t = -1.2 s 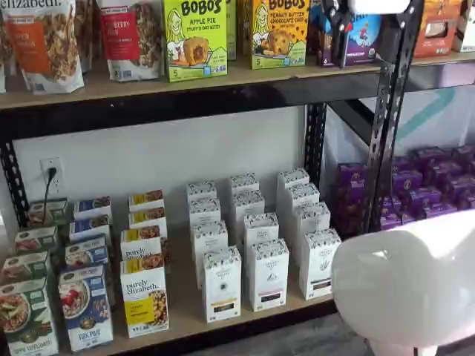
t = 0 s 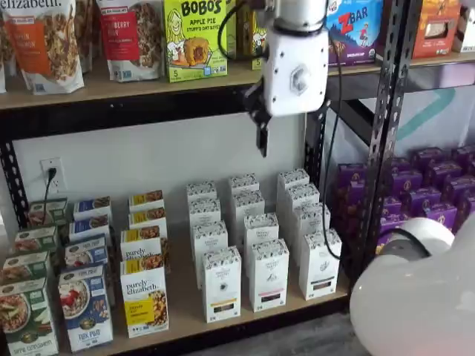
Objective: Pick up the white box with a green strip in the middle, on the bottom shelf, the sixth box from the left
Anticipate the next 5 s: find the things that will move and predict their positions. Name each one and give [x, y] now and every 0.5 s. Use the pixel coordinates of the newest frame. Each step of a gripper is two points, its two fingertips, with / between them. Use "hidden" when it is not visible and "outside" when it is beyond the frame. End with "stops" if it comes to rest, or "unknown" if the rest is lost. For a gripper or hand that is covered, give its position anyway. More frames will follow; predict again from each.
gripper: [266, 152]/[310, 144] [247, 195]/[289, 185] [248, 219]/[287, 209] [257, 237]/[293, 226] [266, 256]/[300, 247] [277, 273]/[309, 264] [285, 281]/[315, 270] [286, 280]/[314, 272] [286, 278]/[313, 269] [294, 277]/[320, 269] [303, 275]/[328, 266]

